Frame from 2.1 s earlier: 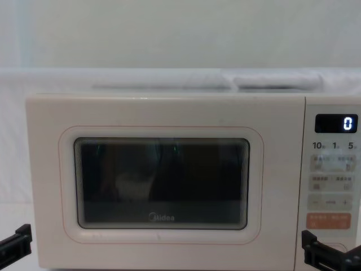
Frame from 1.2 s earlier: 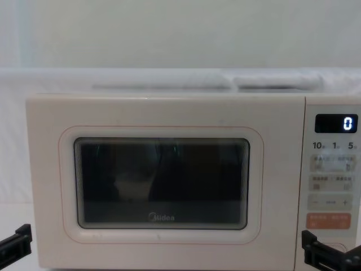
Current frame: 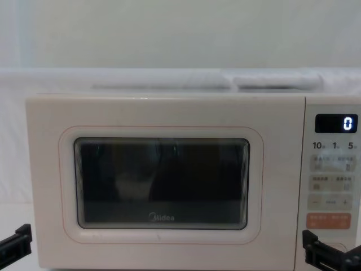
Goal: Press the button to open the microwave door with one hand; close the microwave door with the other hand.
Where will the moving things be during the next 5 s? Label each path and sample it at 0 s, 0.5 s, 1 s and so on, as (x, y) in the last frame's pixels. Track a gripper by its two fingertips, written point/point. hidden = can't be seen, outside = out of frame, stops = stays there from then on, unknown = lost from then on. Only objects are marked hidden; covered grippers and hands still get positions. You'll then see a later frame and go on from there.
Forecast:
right gripper: (307, 236)/(360, 229) (318, 233)/(354, 226) (335, 232)/(344, 230) (336, 232)/(344, 231) (338, 237)/(345, 236) (338, 249)/(345, 248) (337, 259)/(344, 257) (329, 259)/(336, 257) (329, 256)/(336, 256) (329, 254)/(335, 253) (329, 251)/(335, 251)

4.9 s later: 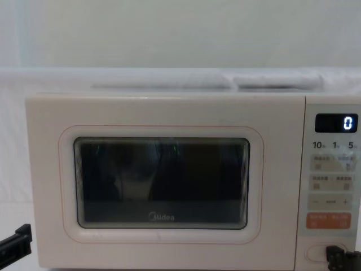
cream microwave door with dark window: (167, 182) (166, 182) (164, 182) (159, 185) (132, 188) (84, 188) (35, 188) (23, 187) stops
right gripper: (329, 252)/(336, 251) (325, 250)/(332, 249) (321, 249)/(327, 248) (317, 248)/(324, 248) (322, 248)/(328, 247) (337, 246)/(343, 246) (352, 245)/(357, 244) (353, 248)/(360, 246) (347, 255)/(360, 251) (347, 259)/(360, 254) (347, 258)/(360, 254)

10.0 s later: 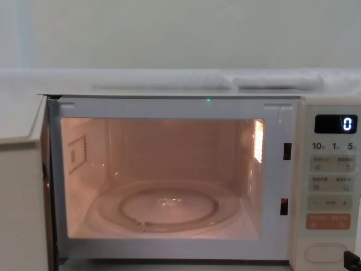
cream microwave door with dark window: (23, 187) (23, 187) (23, 187) (96, 189) (131, 189) (155, 188) (172, 186) (173, 185) (172, 184) (171, 183) (169, 183)
left gripper: outside outside outside (46, 141)/(54, 144) (72, 134)/(80, 137) (105, 126)/(112, 129) (130, 121)/(137, 124) (141, 122)/(147, 124) (148, 120)/(155, 121) (152, 119)/(158, 121) (155, 119)/(162, 121)

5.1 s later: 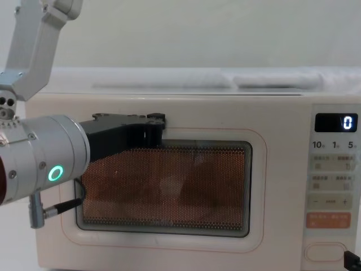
left gripper: (156, 119)/(162, 121) (156, 122)/(162, 124) (154, 124)/(161, 126) (153, 125)/(160, 127) (152, 128)/(158, 130) (150, 132)/(156, 134) (147, 136)/(154, 138) (117, 155)/(140, 160) (70, 182)/(118, 192) (35, 222)/(95, 238) (28, 243)/(89, 258)

